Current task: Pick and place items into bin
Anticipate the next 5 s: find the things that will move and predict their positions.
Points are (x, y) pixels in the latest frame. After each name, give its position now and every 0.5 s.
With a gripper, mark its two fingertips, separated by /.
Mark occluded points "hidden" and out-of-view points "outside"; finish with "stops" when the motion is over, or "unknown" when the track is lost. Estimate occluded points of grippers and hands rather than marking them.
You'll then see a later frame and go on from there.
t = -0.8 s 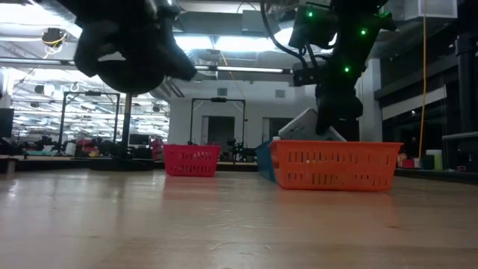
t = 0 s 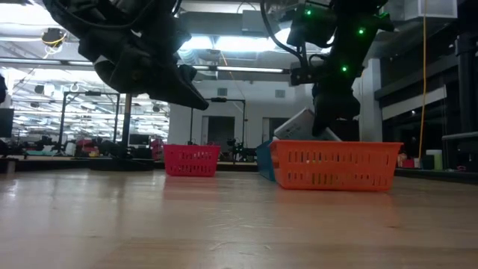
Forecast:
robot's left gripper: (206, 106)/(205, 107) (204, 109)/(203, 109) (200, 115)/(199, 115) (207, 111)/(207, 111) (186, 88)/(186, 88) (150, 68)/(150, 68) (137, 73)/(137, 73) stops
robot's right gripper: (313, 133)/(313, 131) (313, 139)/(313, 136) (310, 135)/(310, 129) (294, 95)/(294, 95) (302, 101)/(302, 101) (287, 74)/(287, 74) (296, 70)/(296, 70) (326, 53)/(326, 53) (347, 65)/(347, 65) (367, 63)/(367, 63) (371, 75)/(371, 75)

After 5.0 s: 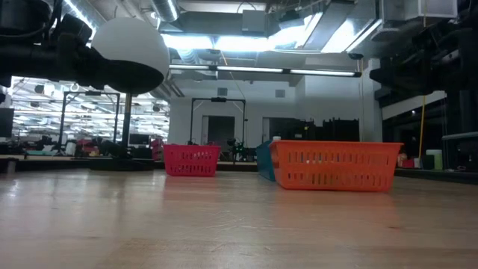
robot's right gripper: (371, 75)/(371, 75) (371, 75)/(371, 75) (378, 68)/(378, 68) (390, 53)/(390, 53) stops

